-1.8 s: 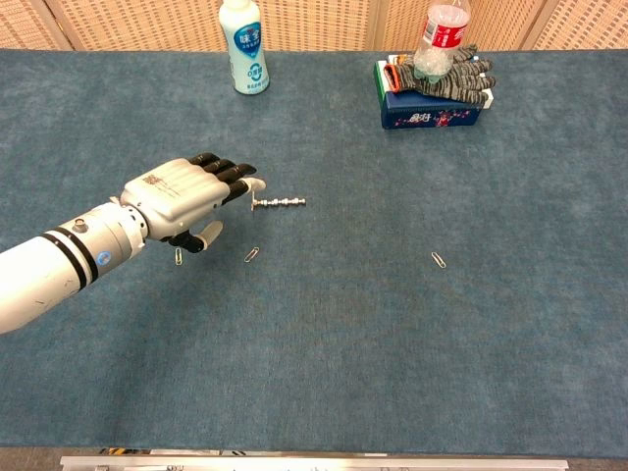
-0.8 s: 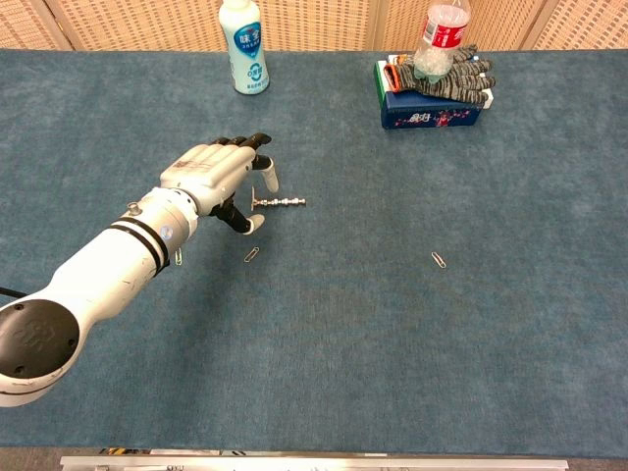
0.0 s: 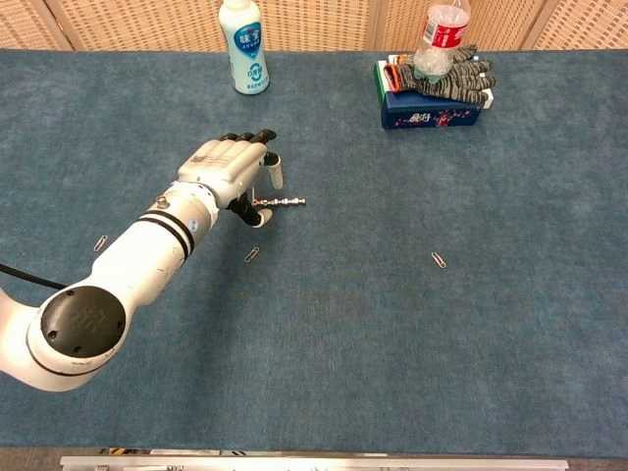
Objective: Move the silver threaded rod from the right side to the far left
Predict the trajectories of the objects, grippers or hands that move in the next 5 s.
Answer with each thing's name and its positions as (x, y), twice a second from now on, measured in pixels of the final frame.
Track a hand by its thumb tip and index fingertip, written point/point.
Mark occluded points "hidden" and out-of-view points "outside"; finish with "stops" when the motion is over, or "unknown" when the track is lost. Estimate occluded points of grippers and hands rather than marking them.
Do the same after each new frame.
white five-fingered robot hand: (269, 212)/(279, 186) (271, 210)/(282, 185) (270, 208)/(279, 185) (268, 207)/(275, 185) (270, 212)/(275, 190) (277, 213)/(281, 192) (283, 212)/(285, 193) (285, 211)/(285, 194) stops

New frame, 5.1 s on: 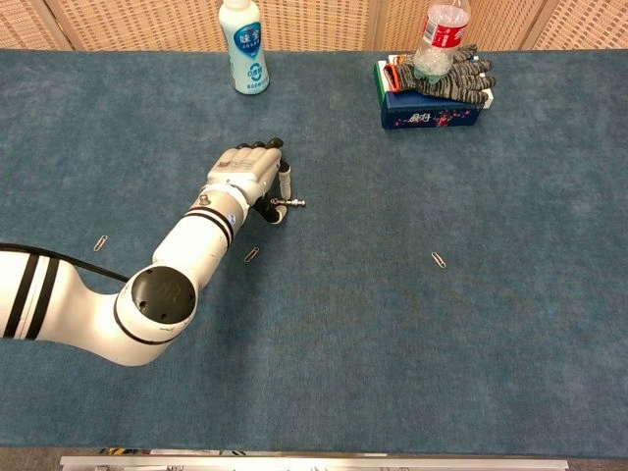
silver threaded rod: (279, 202) (279, 203) (278, 204) (278, 206) (279, 207) (274, 199) (265, 196) (246, 202) (215, 198) (204, 213) (195, 225)
white five-fingered robot hand: (284, 208)/(286, 198) (283, 208)/(286, 199) (281, 211)/(284, 202) (282, 212)/(284, 205) (283, 211)/(284, 204) (277, 203)/(278, 195) (266, 200)/(267, 192) (248, 206)/(249, 198) (216, 202)/(217, 194) (205, 217)/(205, 208) (196, 229)/(197, 220)

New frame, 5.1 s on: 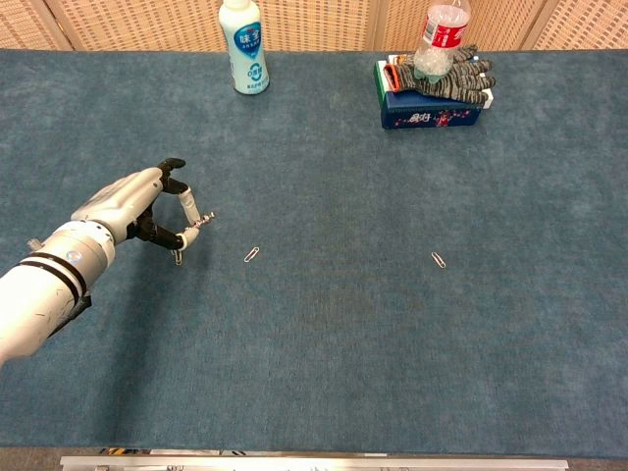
silver threaded rod: (194, 227) (168, 213) (137, 204) (134, 209) (128, 216) (126, 220) (124, 223) (121, 222) (109, 215) (71, 198) (84, 223)
metal paper clip: hidden (101, 242) (101, 242) (101, 242) (101, 242) (101, 242) (101, 242) (102, 244) (91, 238) (51, 217) (55, 228)
white five-fingered robot hand: (195, 231)/(196, 222) (169, 217)/(170, 208) (138, 208)/(138, 199) (135, 213)/(135, 205) (130, 220)/(130, 212) (129, 225)/(128, 217) (127, 227)/(126, 220) (123, 226)/(122, 218) (110, 219)/(109, 211) (63, 199)/(64, 187) (30, 206)/(34, 176)

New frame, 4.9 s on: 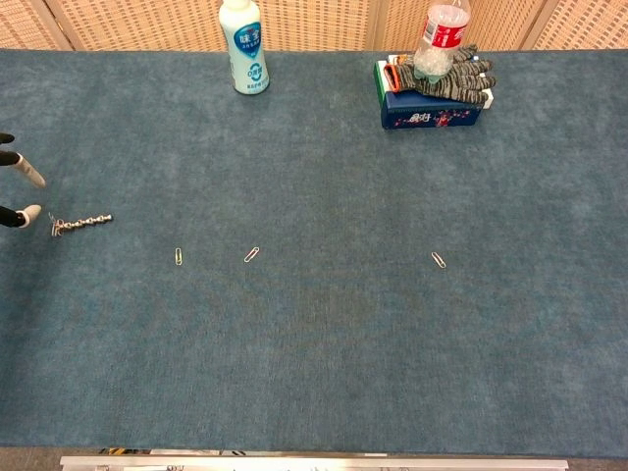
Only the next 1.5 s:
white five-fingered robot hand: (38, 209)/(43, 184) (6, 197)/(5, 151) outside outside

